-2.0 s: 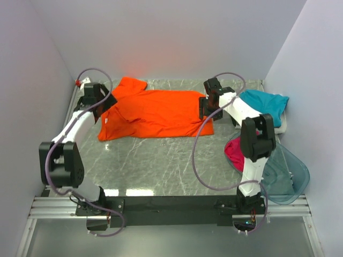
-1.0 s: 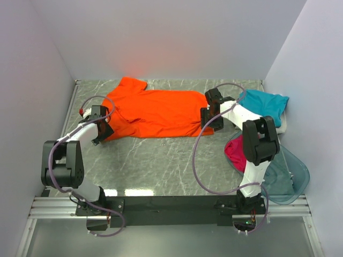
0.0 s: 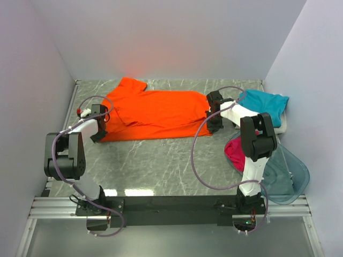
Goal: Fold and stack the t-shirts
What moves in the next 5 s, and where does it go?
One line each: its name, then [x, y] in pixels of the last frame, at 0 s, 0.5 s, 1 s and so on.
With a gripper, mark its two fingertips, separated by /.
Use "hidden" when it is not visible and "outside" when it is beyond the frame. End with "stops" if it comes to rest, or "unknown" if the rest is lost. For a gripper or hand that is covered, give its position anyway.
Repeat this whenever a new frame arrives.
robot's left gripper: [97, 141]/[97, 141] [90, 141]/[96, 136] [103, 123]/[115, 115] [122, 127]/[131, 122] [128, 124]/[131, 123] [132, 110]/[132, 110] [136, 107]/[140, 106] [133, 111]/[142, 107] [130, 113]/[138, 109] [131, 112]/[136, 110] [135, 111]/[135, 111]
robot's right gripper: [211, 133]/[211, 133] [213, 136]/[213, 136] [210, 134]/[218, 134] [210, 136]/[218, 136] [209, 137]/[217, 137] [210, 138]/[218, 138] [209, 138]/[217, 138] [208, 138]/[216, 138] [205, 140]/[213, 140] stops

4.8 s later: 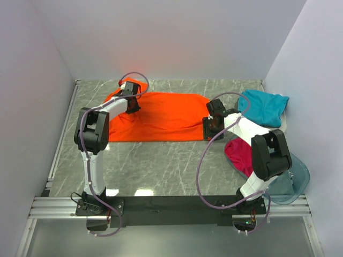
robot's left gripper: [133, 111]/[134, 111] [139, 110]/[139, 110] [135, 112]/[142, 111] [129, 113]/[137, 110] [132, 114]/[135, 113] [135, 113]/[135, 113] [137, 108]/[143, 108] [131, 105]/[146, 101] [127, 131]/[141, 126] [126, 131]/[140, 126] [122, 131]/[136, 126]
robot's right gripper: [205, 140]/[213, 140] [205, 140]/[212, 140] [204, 140]/[212, 140] [204, 140]/[212, 140] [204, 140]/[212, 140] [203, 140]/[211, 140] [203, 140]/[211, 140] [201, 131]/[209, 130] [205, 133]/[213, 133] [210, 134]/[213, 134] [213, 143]/[213, 143]

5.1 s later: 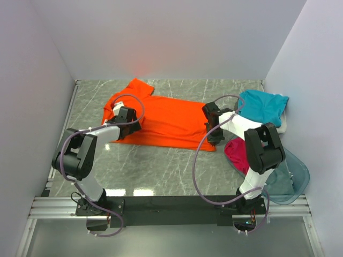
robot's left gripper: [121, 133]/[136, 127] [118, 144]/[133, 137] [118, 106]/[134, 98] [124, 98]/[138, 93] [125, 88]/[139, 83] [128, 93]/[141, 89] [135, 90]/[137, 90] [130, 93]/[130, 93] stops
robot's right gripper: [214, 145]/[214, 145] [216, 148]/[216, 148] [207, 137]/[217, 136] [197, 127]/[206, 127] [188, 135]/[197, 134] [185, 137]/[194, 137] [187, 134]/[196, 134] [204, 112]/[212, 113] [212, 110]/[220, 112] [214, 112]/[217, 112] [215, 112]/[215, 112]

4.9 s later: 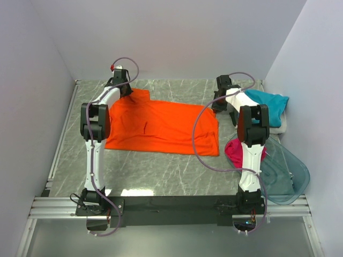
orange t-shirt: [156, 124] [156, 124] [156, 124] [156, 124] [156, 124] [156, 125] [157, 125] [156, 130] [156, 134] stops
robot's left gripper: [129, 93]/[129, 93] [126, 91]/[130, 90] [140, 78]/[150, 76] [138, 89]/[149, 87] [139, 92]/[149, 90] [144, 91]/[144, 91] [134, 91]/[134, 91] [128, 105]/[128, 105] [122, 122]/[122, 122] [123, 136]/[124, 136] [103, 128]/[113, 118]
robot's right gripper: [215, 112]/[215, 112] [215, 104]/[215, 104] [215, 105]/[215, 105] [213, 108]/[213, 108] [212, 109]/[212, 109] [212, 107]/[212, 107] [213, 110]/[213, 110] [208, 122]/[208, 122] [210, 129]/[210, 129] [212, 130]/[212, 130] [203, 126]/[209, 126]

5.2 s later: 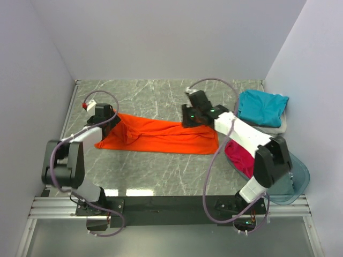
robot's left gripper: [105, 127]/[116, 119] [103, 121]/[113, 112] [104, 119]/[112, 112] [107, 117]/[112, 112] [108, 117]/[112, 114] [107, 116]/[109, 114] [104, 119]/[111, 111] [113, 123]/[123, 116] [118, 129]/[127, 124] [121, 129]/[121, 129] [116, 138]/[117, 138]
robot's right gripper: [183, 125]/[188, 124] [144, 135]/[148, 133] [129, 140]/[133, 138] [126, 137]/[131, 135] [128, 139]/[128, 139] [134, 143]/[134, 143] [132, 147]/[136, 145] [144, 137]/[149, 135] [161, 139]/[166, 137] [170, 134]/[175, 134] [170, 134]/[175, 133]

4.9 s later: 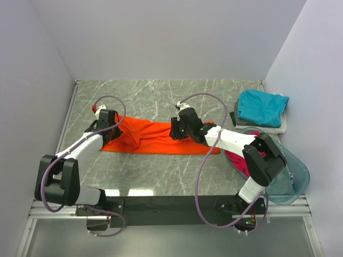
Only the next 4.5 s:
orange t-shirt: [156, 136] [156, 136] [156, 136] [156, 136] [156, 136] [156, 137] [157, 137] [158, 137] [156, 135] [154, 127]
robot's left gripper: [118, 134]/[118, 134] [111, 147]/[116, 144] [110, 141]/[118, 136] [123, 137]/[131, 133] [121, 148]/[129, 144] [124, 146]/[132, 142] [129, 150]/[136, 146] [124, 136]/[133, 132] [116, 136]/[124, 131] [118, 114]/[125, 110]
robot's right gripper: [170, 134]/[175, 133] [170, 134]/[175, 133] [149, 131]/[154, 129] [145, 137]/[150, 136] [154, 141]/[158, 139] [161, 135]/[166, 134] [162, 136]/[167, 135] [169, 129]/[175, 129] [194, 131]/[200, 131] [192, 142]/[197, 142]

